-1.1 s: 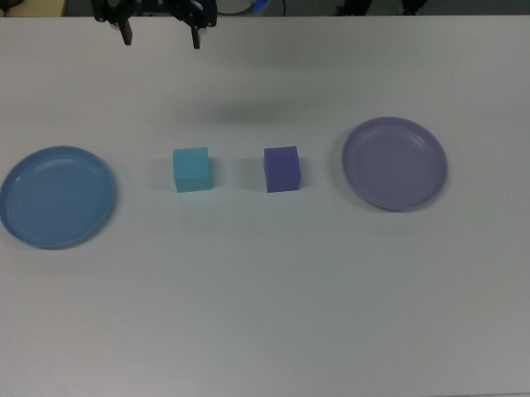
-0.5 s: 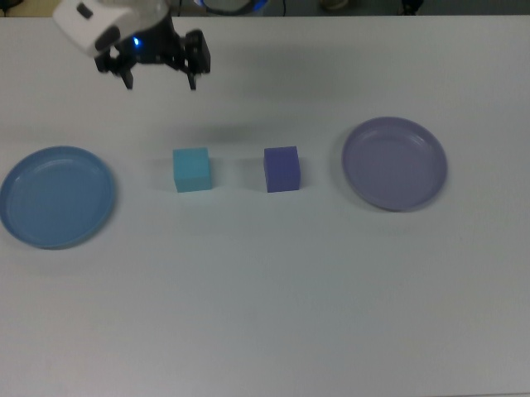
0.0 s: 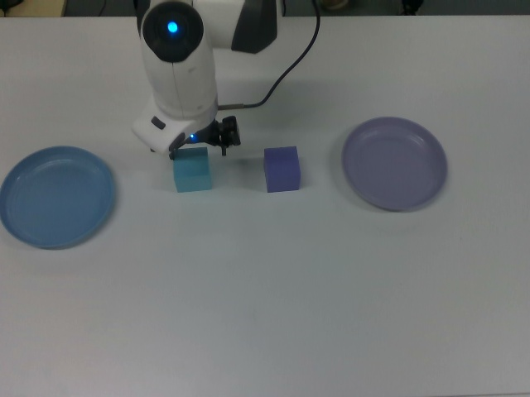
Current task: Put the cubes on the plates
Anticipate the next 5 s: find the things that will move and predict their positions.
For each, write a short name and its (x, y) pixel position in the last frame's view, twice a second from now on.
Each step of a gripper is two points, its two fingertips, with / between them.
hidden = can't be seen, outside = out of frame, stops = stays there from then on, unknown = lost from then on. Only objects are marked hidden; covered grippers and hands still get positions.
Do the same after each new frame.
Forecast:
light blue cube: (192, 170) (185, 174) (123, 176) (68, 183) (60, 194) (62, 198) stops
purple cube: (282, 170) (282, 170) (282, 170) (282, 170) (282, 170) (282, 170) (282, 170) (282, 170) (271, 171) (316, 153) (391, 146)
gripper: (173, 153)/(221, 150) (155, 168)/(201, 168) (118, 173)/(154, 179) (44, 166)/(79, 177) (40, 175)/(86, 189) (141, 160)/(194, 165) (245, 153)/(294, 150) (252, 159)/(299, 155) (254, 167)/(284, 165) (295, 148)/(325, 147) (370, 136)/(398, 135)

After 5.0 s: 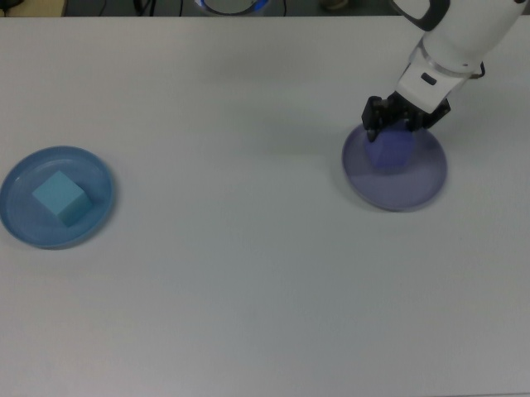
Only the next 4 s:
purple cube: (391, 146) (381, 170) stops
gripper: (370, 136)/(398, 135) (366, 147)/(409, 150) (351, 88)/(400, 95) (268, 13)/(329, 14) (204, 2)/(269, 7) (146, 32)/(209, 38) (161, 39)/(223, 47) (179, 38)/(239, 43) (180, 37)/(242, 42)

